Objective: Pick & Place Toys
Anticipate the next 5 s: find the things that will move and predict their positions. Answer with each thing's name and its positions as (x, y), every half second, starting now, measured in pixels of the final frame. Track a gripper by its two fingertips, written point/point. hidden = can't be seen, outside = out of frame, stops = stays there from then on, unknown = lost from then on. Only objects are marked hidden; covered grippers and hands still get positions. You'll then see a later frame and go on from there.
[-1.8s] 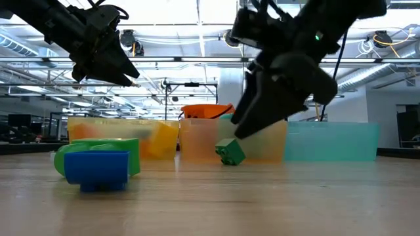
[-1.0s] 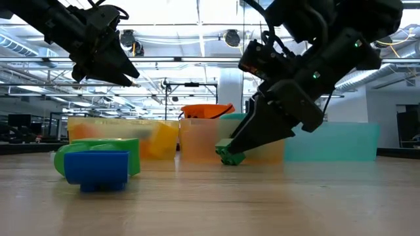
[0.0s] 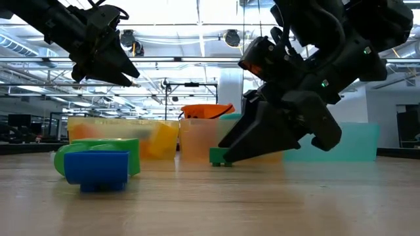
small dark green block: (221, 157) (240, 160) (250, 161) (246, 146) (238, 108) (230, 79) (224, 65) (212, 56) (167, 62) (125, 100) (127, 133)
robot's left gripper: (133, 84)/(140, 75) (133, 84)/(140, 75) (133, 84)/(141, 75) (134, 83)/(141, 75) (139, 81)/(147, 71) (195, 61)/(201, 30) (233, 72)/(243, 38) (238, 66)/(241, 55) (182, 64)/(186, 58) (124, 104)/(130, 102) (122, 116)/(135, 114)
robot's right gripper: (231, 152)/(227, 144) (260, 143)/(243, 144) (255, 143)/(241, 139) (253, 158)/(243, 156) (247, 129)/(242, 129) (230, 74)/(231, 70) (223, 65)/(225, 60) (222, 61)/(226, 57) (246, 44)/(247, 49) (251, 56)/(252, 60) (251, 56)/(252, 60)

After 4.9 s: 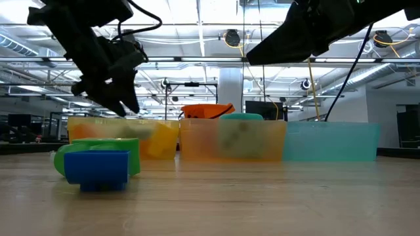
pale grey toy piece: (71, 160) (71, 160) (71, 160) hidden hidden hidden (136, 68) (134, 79) (127, 107) (120, 117) (113, 128)
robot's left gripper: (124, 115)/(136, 112) (136, 66)/(137, 39) (102, 105)/(67, 98) (91, 156)/(62, 168) (78, 166)/(63, 169) (113, 142)/(104, 143) (140, 72)/(136, 72) (133, 81)/(135, 79) (123, 113)/(132, 110) (145, 75)/(147, 51) (136, 64)/(101, 27)

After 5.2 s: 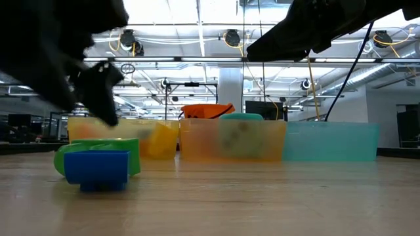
large light green block: (98, 158) (108, 158) (125, 157) (128, 158) (132, 158) (143, 100) (152, 31) (142, 73) (140, 128) (138, 129) (137, 131)
robot's left gripper: (119, 116)/(79, 98) (110, 166)/(78, 171) (122, 162)/(96, 165) (142, 151)/(112, 153) (144, 154)/(119, 157) (161, 139)/(149, 137) (161, 30)/(161, 19) (148, 76)/(155, 73) (141, 123)/(156, 127) (146, 112)/(159, 108) (170, 36)/outside

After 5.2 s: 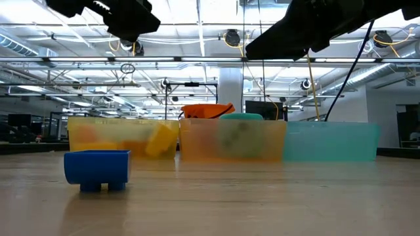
blue rounded block: (97, 170) (119, 167) (138, 164) (151, 118) (155, 42) (136, 94) (136, 118) (139, 134) stops
robot's left gripper: (160, 24)/outside (144, 134)/(38, 133) (176, 159)/(134, 171) (185, 132)/(181, 123) (173, 38)/(175, 29) (147, 107)/(152, 104) (151, 96)/(161, 88) (143, 36)/(141, 7) outside (102, 41)/(83, 9) (104, 53)/(80, 28)
robot's right gripper: (249, 50)/(250, 55) (249, 49)/(249, 54) (247, 45)/(248, 51) (248, 46)/(248, 52) (248, 46)/(248, 52) (248, 46)/(248, 52) (248, 46)/(248, 52) (248, 45)/(248, 50) outside outside outside/(350, 6)

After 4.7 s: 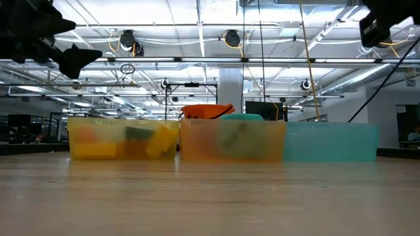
robot's left gripper: (102, 51)/(75, 23) (105, 56)/(82, 32) (106, 60)/(84, 36) stops
robot's right gripper: outside (362, 6)/(351, 19) (359, 29)/(348, 40) (366, 45)/(352, 54) stops

